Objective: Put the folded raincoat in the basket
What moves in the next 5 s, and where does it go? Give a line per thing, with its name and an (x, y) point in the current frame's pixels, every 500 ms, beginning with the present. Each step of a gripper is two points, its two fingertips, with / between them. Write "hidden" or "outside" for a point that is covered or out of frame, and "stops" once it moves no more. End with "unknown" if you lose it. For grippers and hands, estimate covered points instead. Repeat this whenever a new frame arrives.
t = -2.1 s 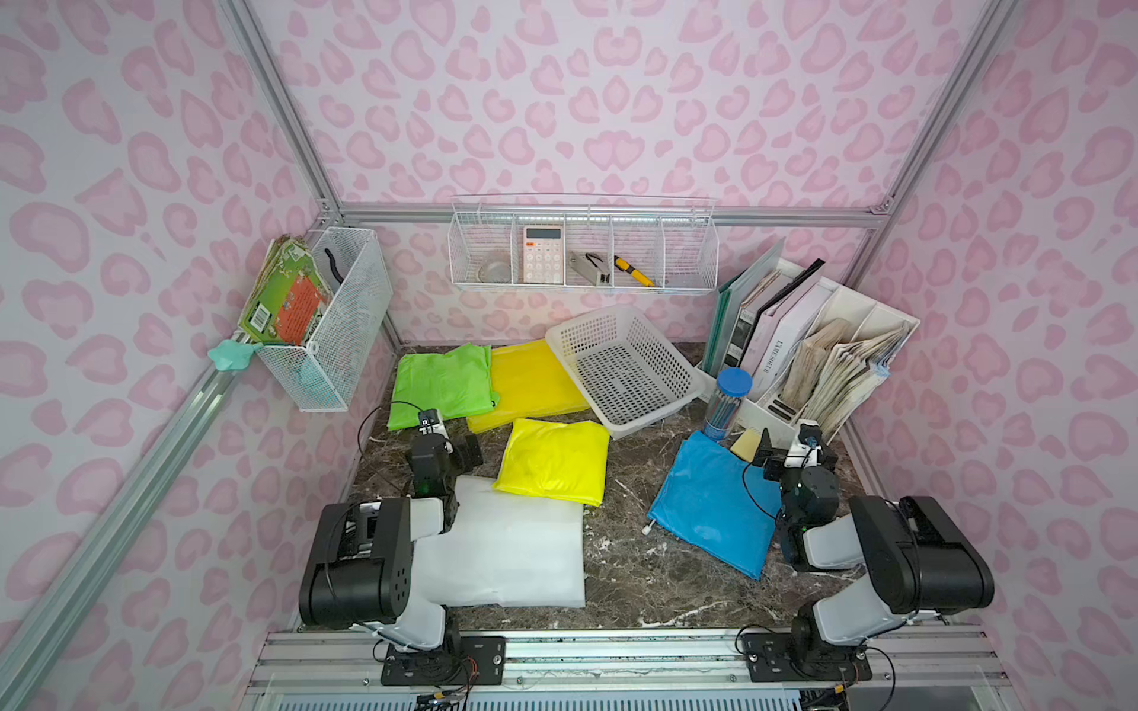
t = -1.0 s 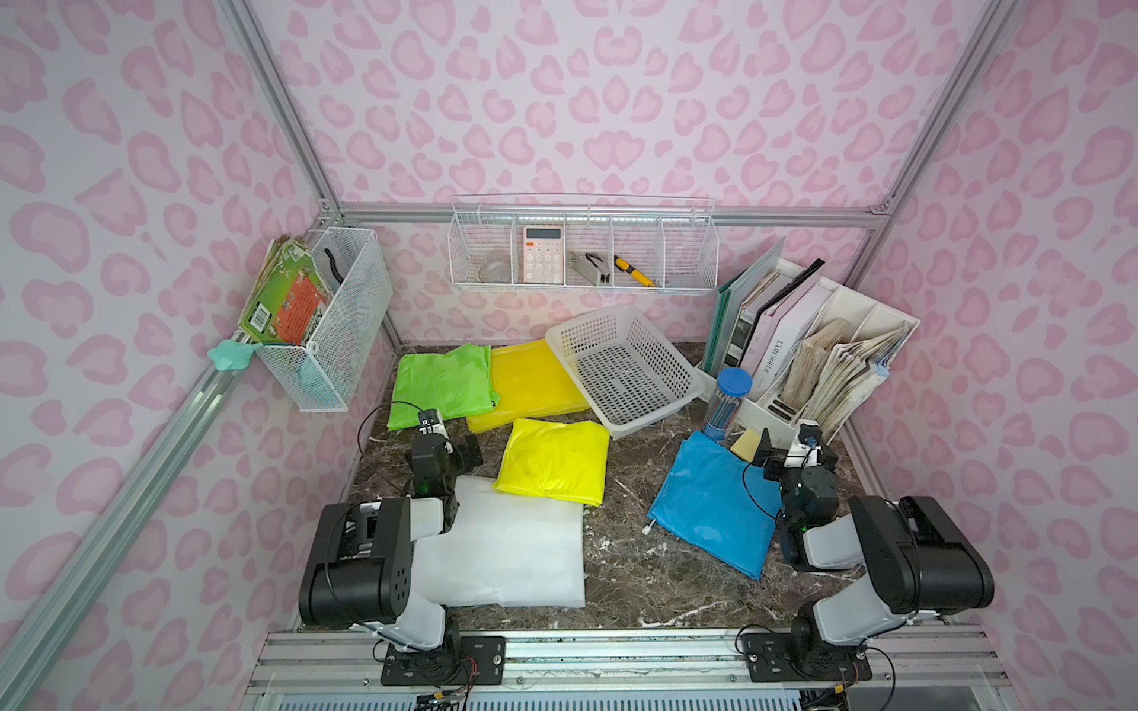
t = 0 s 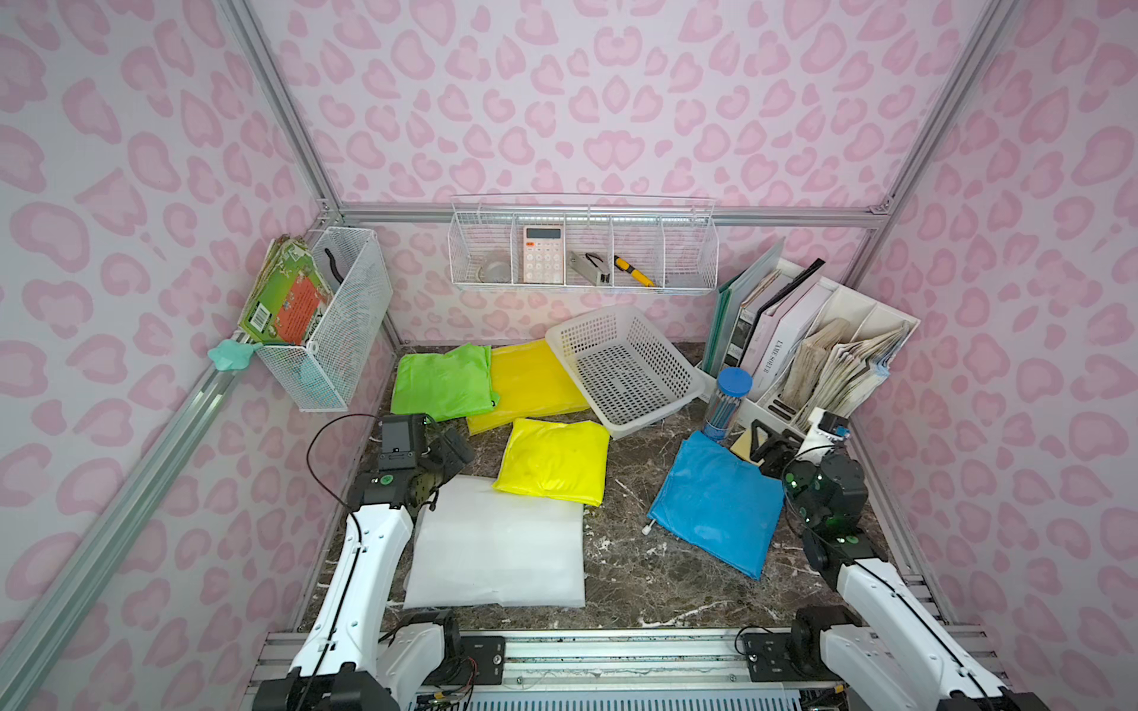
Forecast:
white folded raincoat: (500, 542) (500, 542) (488, 540) (476, 541) (462, 541) (443, 538) (428, 535) (424, 532) stops
white perforated plastic basket: (624, 370) (624, 370) (624, 370) (624, 370) (624, 370) (624, 370) (619, 371) (596, 378) (572, 384) (578, 397) (610, 417)
bright yellow folded raincoat: (553, 460) (553, 460) (553, 460) (553, 460) (552, 460) (551, 459) (548, 460) (542, 467) (536, 473) (546, 507) (556, 549)
blue folded raincoat: (718, 503) (718, 503) (738, 500) (761, 506) (776, 510) stops
robot's left gripper: (429, 476)/(465, 445) (511, 524)/(539, 500) (504, 551)/(534, 524) (448, 550)/(479, 518) (492, 525)/(519, 499) (485, 514)/(503, 492) (445, 486)/(466, 455) (447, 496)/(472, 465) (450, 497)/(475, 467) (455, 490)/(479, 460) (470, 499)/(492, 469)
robot's right gripper: (755, 422)/(782, 431) (670, 486)/(692, 489) (694, 483)/(714, 496) (721, 481)/(747, 495) (653, 462)/(679, 471) (646, 458)/(672, 467) (640, 429)/(666, 445) (621, 411)/(635, 425) (625, 417)/(627, 420) (642, 427)/(645, 429) (686, 440)/(689, 441)

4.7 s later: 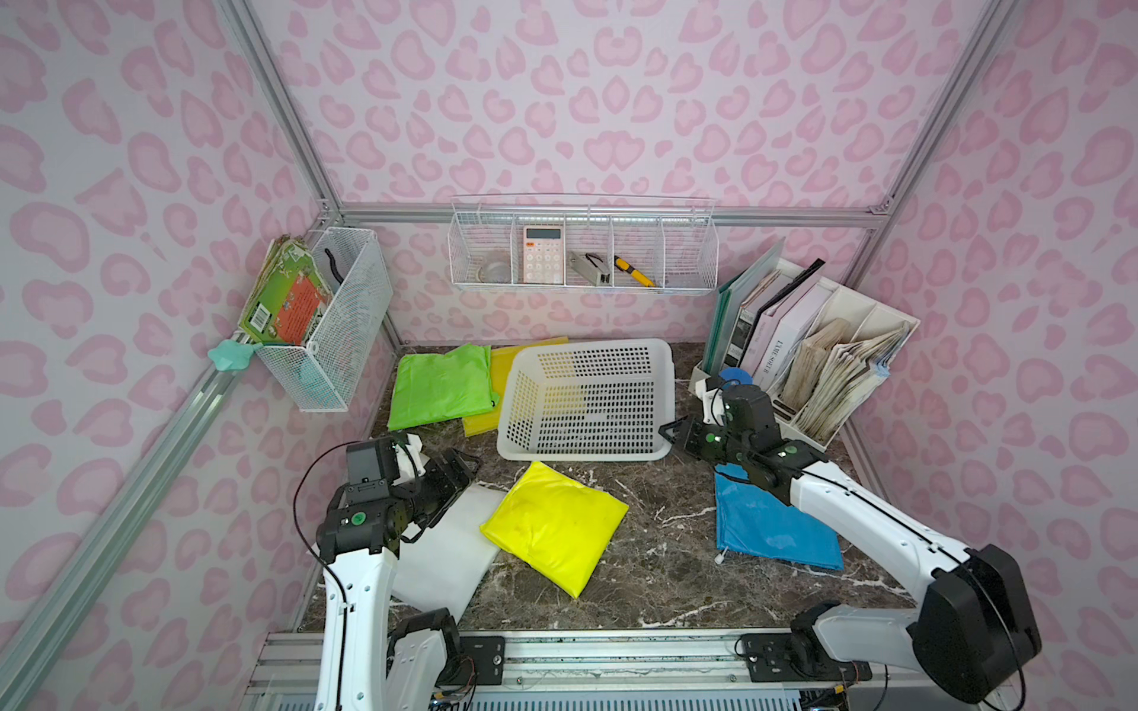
white perforated plastic basket: (587, 402) (630, 431) (669, 426) (669, 428) (671, 426) (662, 452) (631, 513) (603, 541) (594, 520) stops
bright yellow folded raincoat: (555, 526) (558, 568) (558, 582) (561, 573) (548, 507) (535, 463) (531, 466) (528, 465) (529, 451) stops
clear pencil tube with blue lid: (725, 403) (725, 403) (741, 401) (752, 439) (753, 465) stops
robot's left gripper: (457, 490)/(482, 462) (488, 503)/(509, 476) (531, 560)/(552, 543) (557, 563)/(578, 550) (548, 486)/(562, 473) (512, 413)/(531, 395) (496, 460)/(520, 439) (482, 506)/(508, 483) (471, 496)/(501, 470) (471, 487)/(502, 462) (459, 523)/(485, 501)
robot's right gripper: (660, 429)/(663, 431) (716, 434)/(719, 435) (753, 433)/(755, 434) (754, 426)/(756, 428) (759, 421)/(761, 423) (743, 455)/(745, 456) (719, 497)/(721, 497) (699, 535)/(700, 536) (690, 510)/(694, 515) (700, 498)/(725, 502) (635, 452)/(655, 453)

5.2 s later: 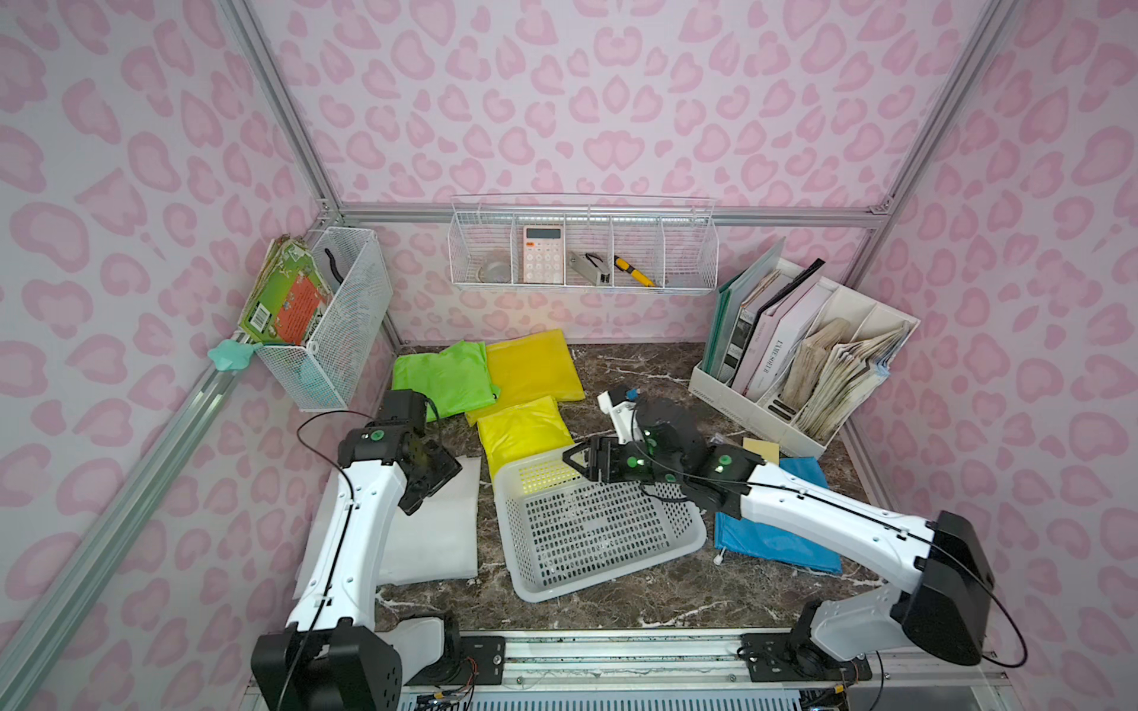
white folded raincoat: (395, 526) (395, 526) (395, 526) (395, 526) (395, 526) (410, 518) (467, 484) (487, 475) (488, 474) (494, 469) (495, 463)
white perforated plastic basket: (597, 512) (597, 512) (660, 507) (662, 507) (662, 507) (663, 507) (671, 509) stops
blue folded raincoat: (775, 514) (775, 514) (777, 514) (782, 510) (782, 510) (784, 510) (793, 511) (804, 514) stops
clear pencil tube with blue lid: (749, 467) (749, 467) (756, 471) (759, 476) (759, 476) (760, 476) (766, 477) (773, 483) stops
robot's left gripper: (421, 498)/(449, 473) (410, 516)/(434, 486) (405, 520)/(429, 488) (406, 518)/(430, 487) (405, 520)/(430, 488) (407, 520)/(431, 488) (437, 523)/(458, 489) (406, 545)/(434, 502) (404, 518)/(429, 479) (427, 488)/(435, 476) (434, 482)/(435, 479)
robot's right gripper: (565, 456)/(585, 456) (448, 522)/(470, 517) (511, 490)/(532, 486) (471, 516)/(497, 510) (460, 519)/(480, 518) (479, 501)/(481, 501) (538, 455)/(540, 455) (548, 454)/(550, 454) (549, 454)/(551, 454) (555, 455)/(556, 455) (551, 447)/(553, 446)

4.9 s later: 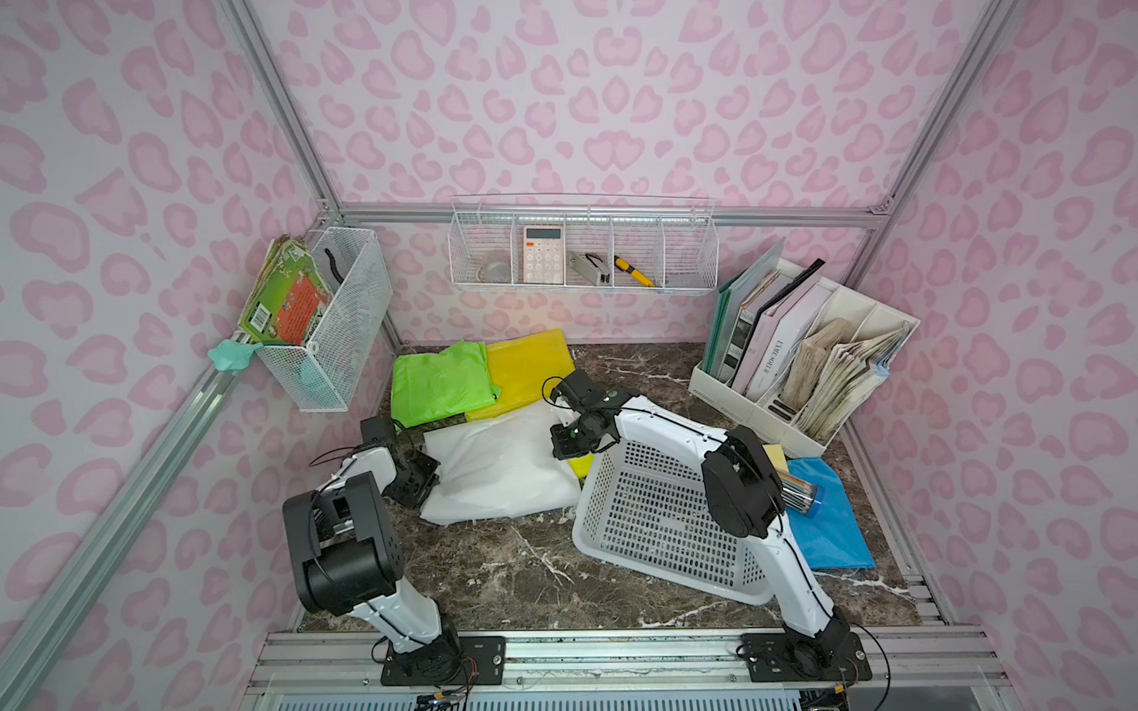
white folded raincoat: (498, 466) (484, 450) (517, 439) (574, 482) (455, 502) (533, 500) (567, 528) (599, 490) (606, 488) (618, 513) (609, 507)
white perforated plastic basket: (677, 515) (676, 514) (676, 514) (676, 514) (576, 545) (567, 549) (571, 549) (611, 518) stops
bright yellow folded raincoat: (551, 441) (542, 450) (526, 446) stops
robot's left gripper: (437, 484)/(438, 482) (412, 480)/(414, 477) (439, 457)/(441, 454) (510, 469)/(513, 467) (410, 496)/(413, 493) (472, 472)/(474, 471) (499, 496)/(501, 495) (529, 499)/(531, 497) (530, 496)/(533, 494) (540, 523)/(543, 522) (527, 511)/(529, 510)
robot's right gripper: (554, 453)/(556, 453) (538, 431)/(539, 431) (586, 430)/(588, 429) (640, 495)/(642, 495) (500, 514)/(502, 514) (588, 517)/(590, 517) (637, 552)/(639, 552) (661, 481)/(663, 481) (672, 485)/(674, 485) (680, 510)/(682, 510) (677, 497)/(679, 497)

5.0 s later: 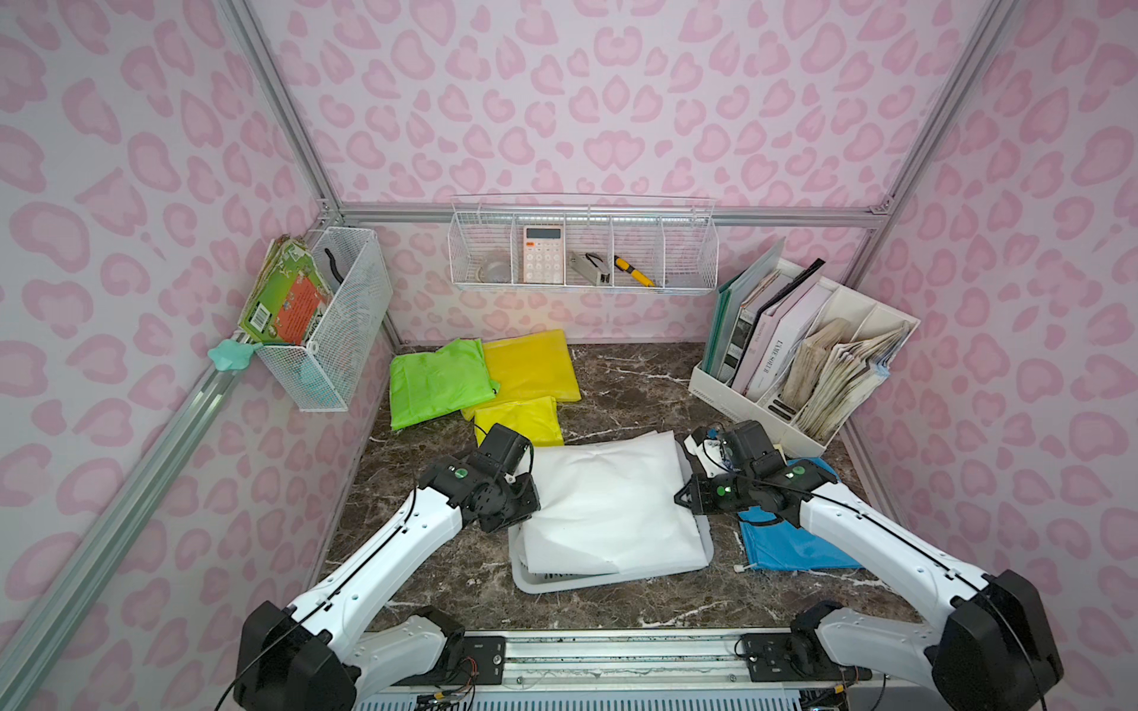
robot's left gripper: (527, 510)/(530, 509) (529, 514)/(533, 513) (534, 495)/(542, 493) (571, 543)/(572, 543) (560, 554)/(561, 554) (579, 485)/(580, 485) (556, 496)/(557, 496) (569, 482)/(570, 482) (569, 503)/(570, 503) (573, 492)/(574, 492) (581, 535)/(581, 535)
robot's right gripper: (677, 498)/(678, 498) (676, 502)/(677, 502) (672, 473)/(685, 472) (636, 479)/(641, 479) (641, 472)/(646, 472) (627, 466)/(632, 466) (643, 467)/(648, 467) (619, 466)/(622, 466) (630, 473)/(631, 473) (635, 474)/(638, 473) (646, 494)/(649, 493)

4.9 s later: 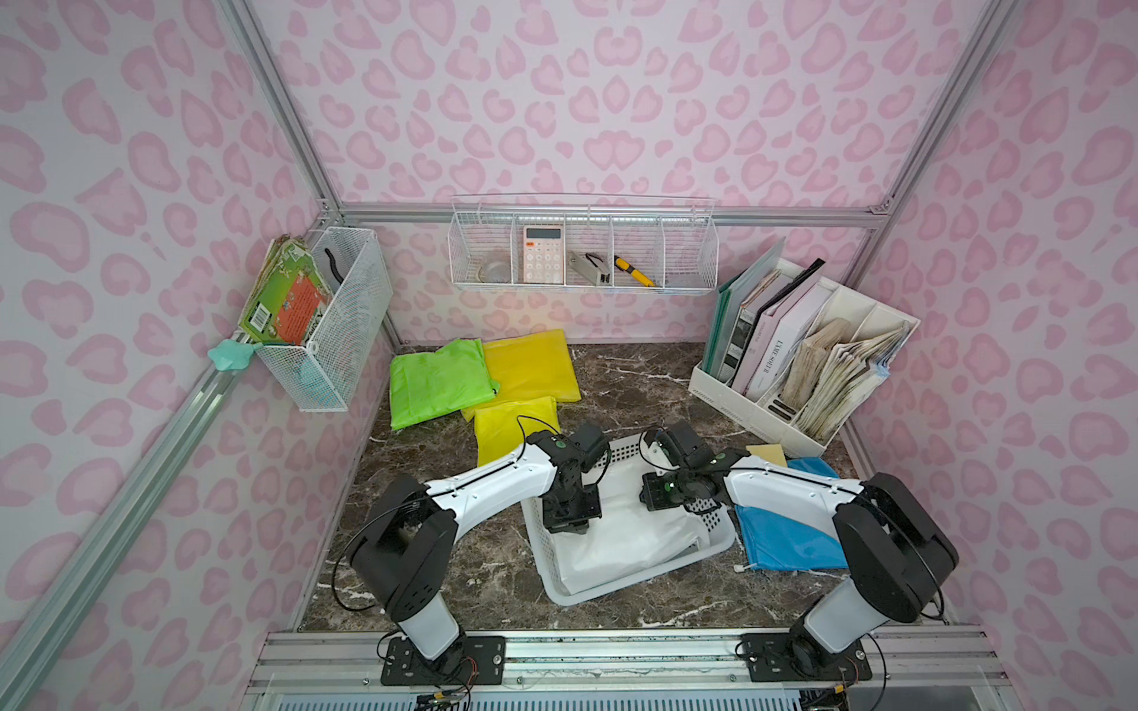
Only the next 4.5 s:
white perforated plastic basket: (626, 515) (626, 515) (626, 515) (626, 515) (626, 515) (629, 513) (633, 522) (637, 537) stops
robot's left gripper: (584, 531)/(585, 531) (552, 478)/(564, 474) (482, 483)/(501, 469) (465, 495)/(486, 474) (495, 522)/(511, 499) (493, 510)/(515, 485) (474, 466)/(495, 442) (469, 457)/(487, 435) (464, 471)/(483, 448) (470, 469)/(486, 449)
robot's right gripper: (641, 497)/(644, 497) (618, 443)/(635, 440) (560, 413)/(584, 412) (548, 424)/(571, 425) (516, 435)/(532, 437) (543, 405)/(564, 408) (569, 447)/(589, 446) (553, 461)/(576, 464) (533, 426)/(549, 432) (547, 424)/(566, 430)

